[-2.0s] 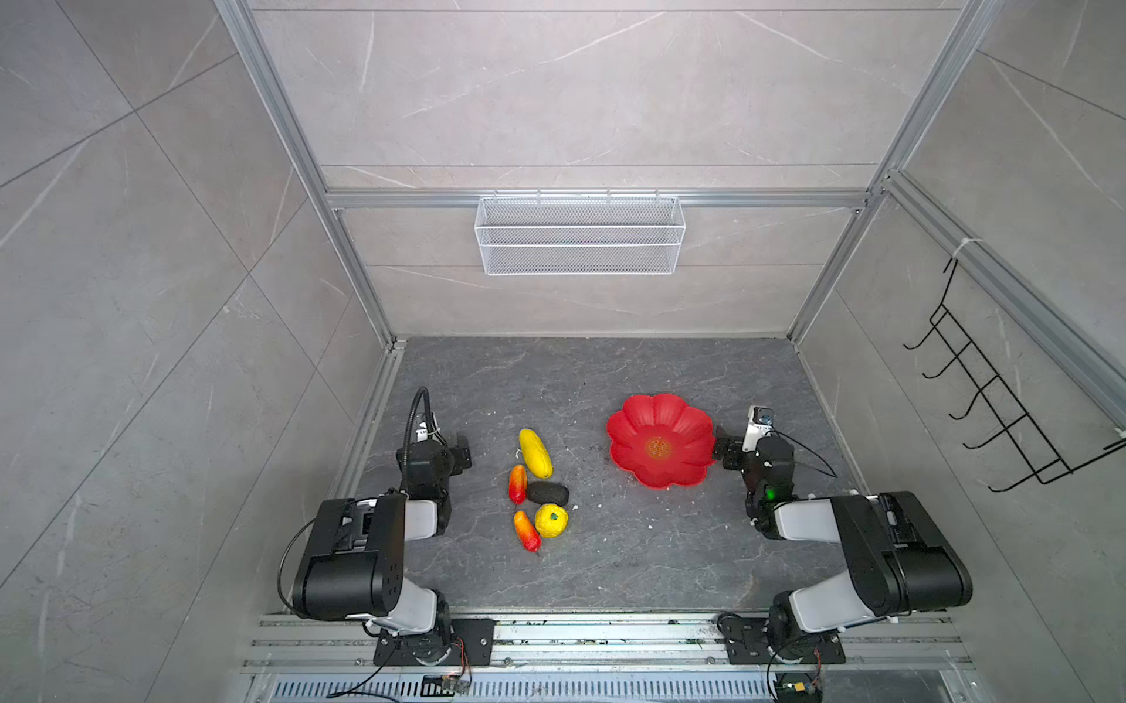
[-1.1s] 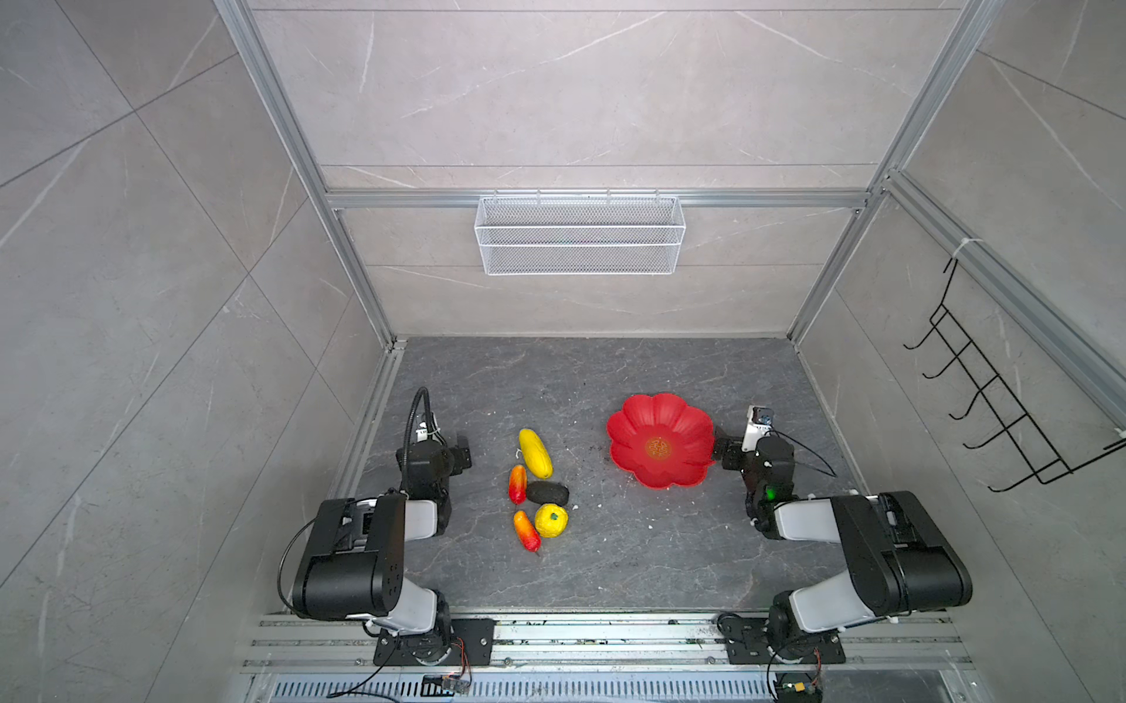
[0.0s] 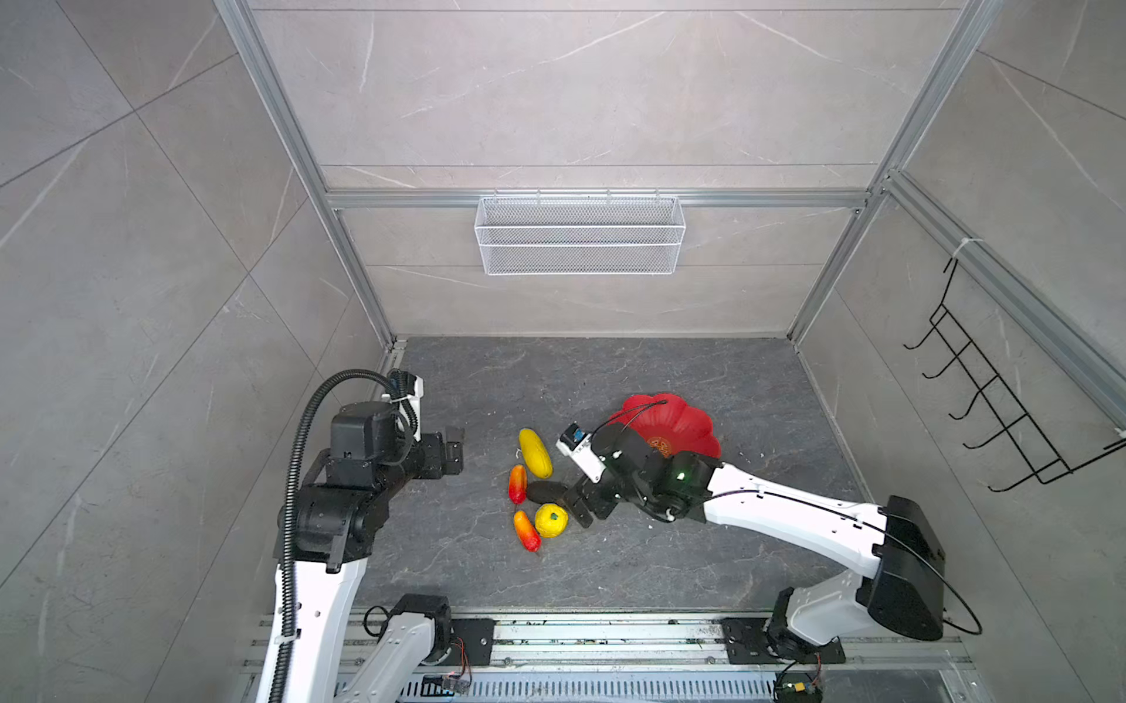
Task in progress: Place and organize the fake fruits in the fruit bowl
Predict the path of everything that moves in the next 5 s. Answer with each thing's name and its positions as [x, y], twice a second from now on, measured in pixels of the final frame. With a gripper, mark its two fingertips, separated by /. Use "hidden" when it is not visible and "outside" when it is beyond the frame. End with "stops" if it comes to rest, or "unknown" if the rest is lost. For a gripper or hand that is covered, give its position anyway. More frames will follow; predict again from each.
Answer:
yellow apple: [551, 520] [551, 520] hidden [556, 513] [639, 434] [670, 423] [671, 425] [670, 425] hidden [670, 425] [670, 425]
right gripper: [584, 524]/[566, 497] [561, 545]/[540, 515] [555, 542]/[537, 515] [564, 536]/[546, 508] [641, 456]/[629, 426] [665, 439]/[661, 410] [664, 438]/[659, 410] [645, 433]/[637, 405] [570, 467]/[558, 441] [528, 460]/[517, 434] [531, 464]/[523, 439]

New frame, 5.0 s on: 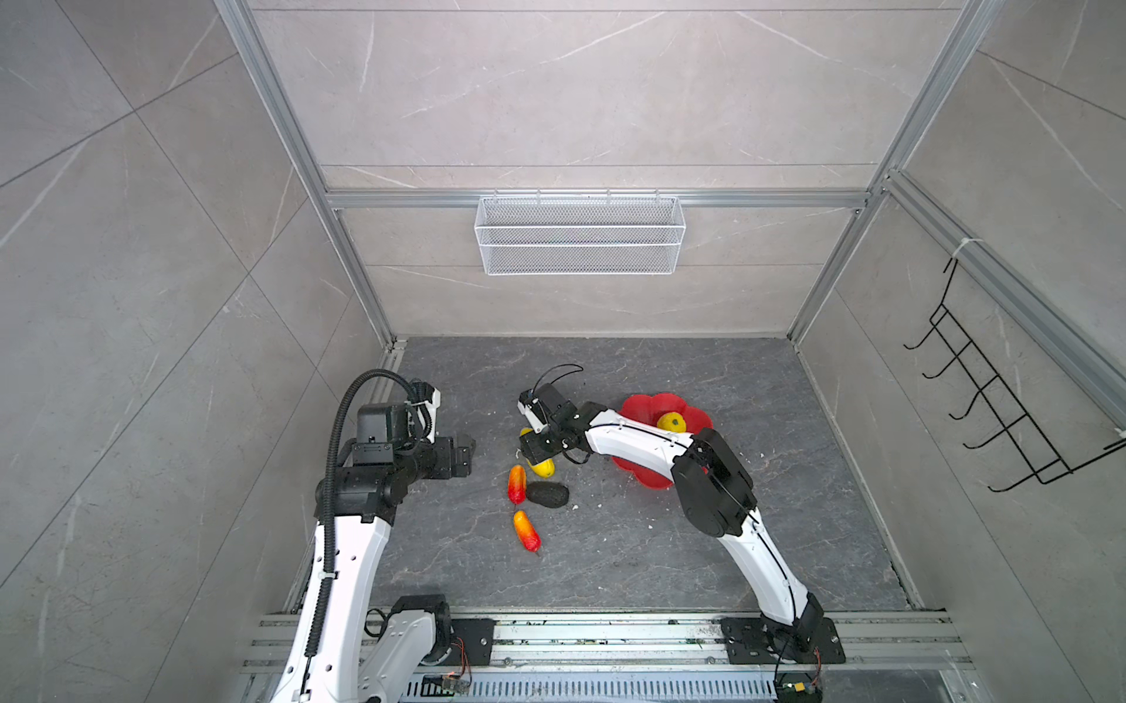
long yellow fruit: [537, 452] [576, 445] [616, 438] [648, 433] stops
dark avocado: [547, 494] [547, 494] [547, 494] [547, 494] [547, 494] [547, 494] [547, 494] [547, 494] [554, 487] [653, 429] [693, 447]
right gripper: [531, 464]/[523, 439] [571, 458]/[563, 432] [611, 451]/[603, 426] [642, 447]/[635, 420] [641, 448]/[634, 423] [626, 451]/[616, 423] [580, 498]/[558, 472] [556, 517]/[531, 492] [560, 506]/[538, 478] [655, 457]/[637, 422] [685, 469]/[678, 432]

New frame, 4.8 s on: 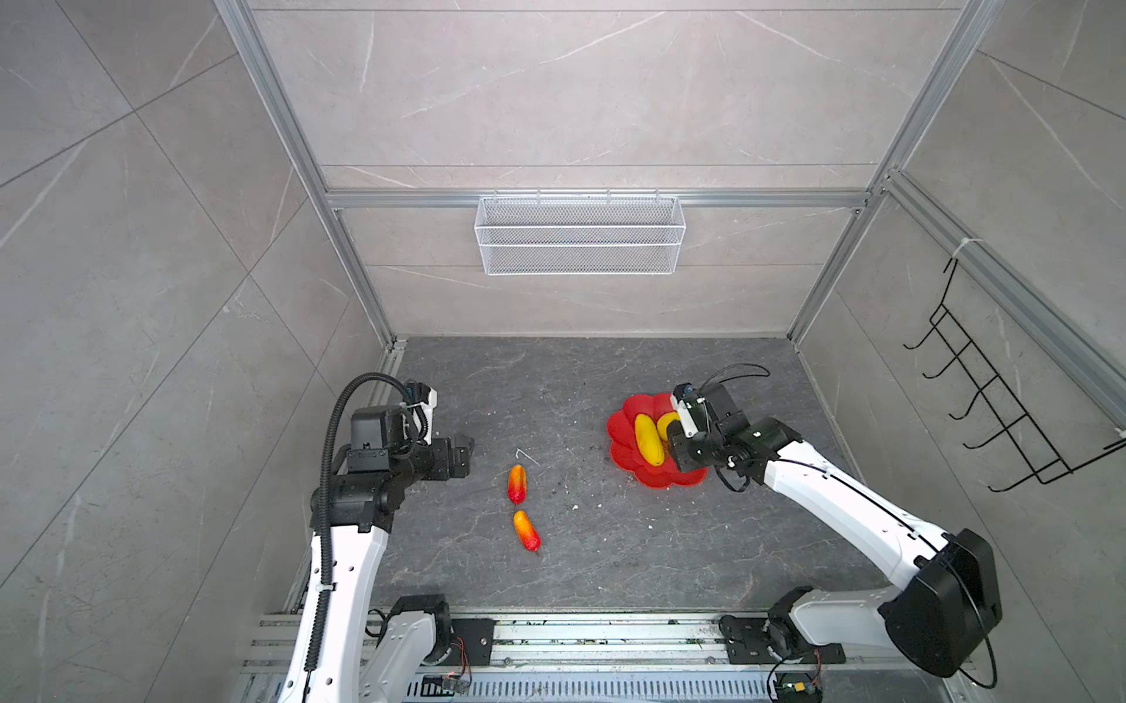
red-orange mango: [526, 531] [526, 531] [526, 531] [526, 531] [526, 531] [526, 531] [526, 531] [526, 531] [527, 528] [542, 522] [612, 453]
right gripper: [679, 469]/[670, 432] [695, 469]/[690, 432] [691, 471]/[688, 436] [690, 470]/[687, 437] [690, 469]/[686, 438] [679, 465]/[679, 432] [637, 481]/[626, 449] [580, 519]/[562, 491] [538, 555]/[519, 530] [552, 548]/[535, 524] [619, 489]/[605, 459]

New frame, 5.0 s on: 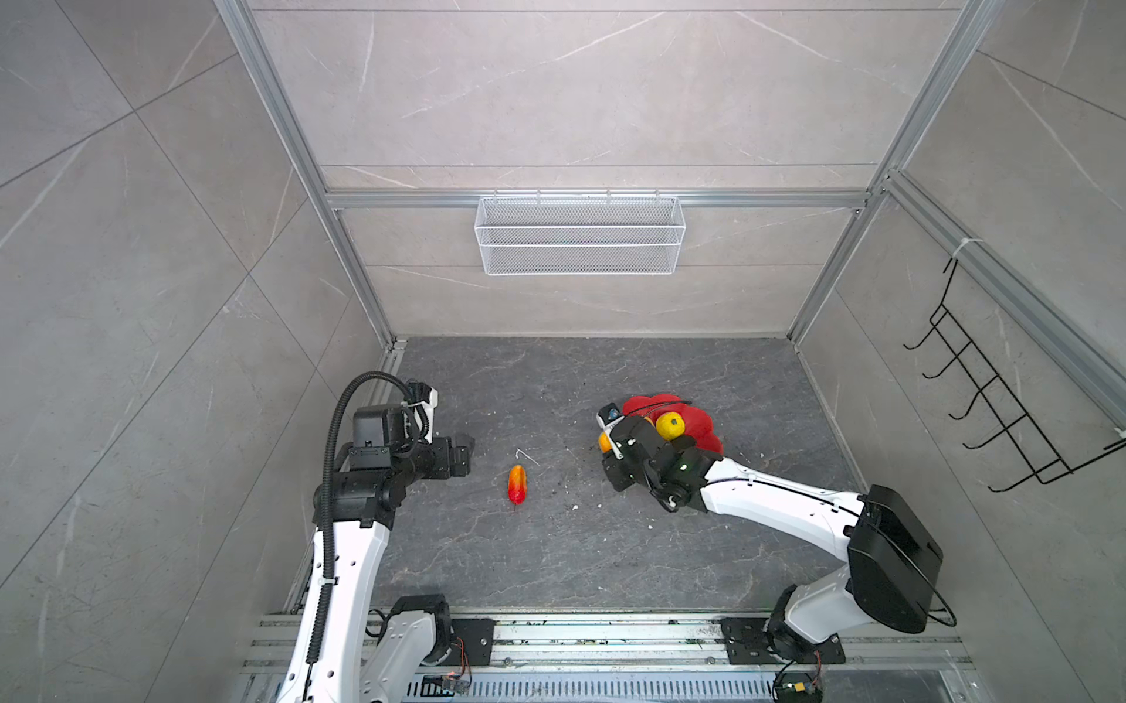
red-orange mango: [612, 453] [640, 455] [646, 460] hidden hidden hidden hidden [647, 467] stops
red-orange mango: [517, 485] [517, 485] [517, 485] [517, 485] [517, 485] [517, 485] [518, 484] [568, 450] [622, 428] stops
right gripper: [619, 489]/[605, 459] [647, 485]/[633, 459] [653, 487]/[637, 462] [608, 493]/[592, 466] [546, 497]/[533, 466] [516, 501]/[506, 472] [512, 502]/[503, 473] [565, 467]/[558, 438] [619, 442]/[617, 413] stops

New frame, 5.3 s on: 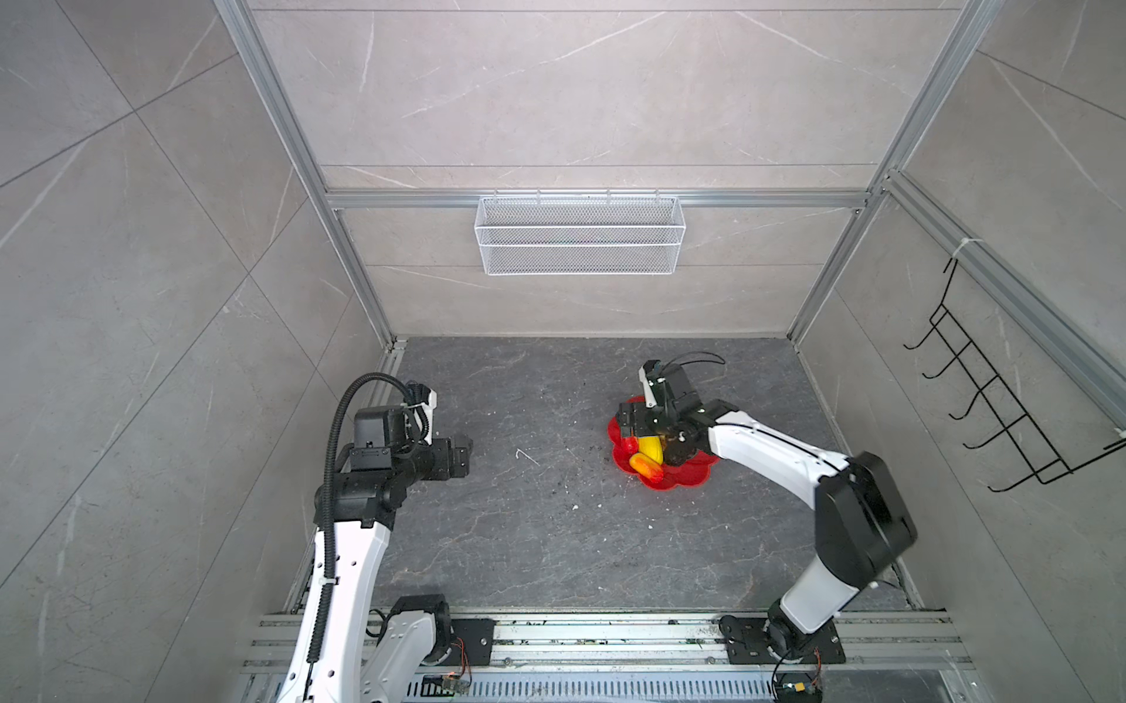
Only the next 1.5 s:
right gripper: [623, 438]/[621, 406] [728, 434]/[735, 401] [723, 460]/[728, 434] [721, 453]/[727, 425]

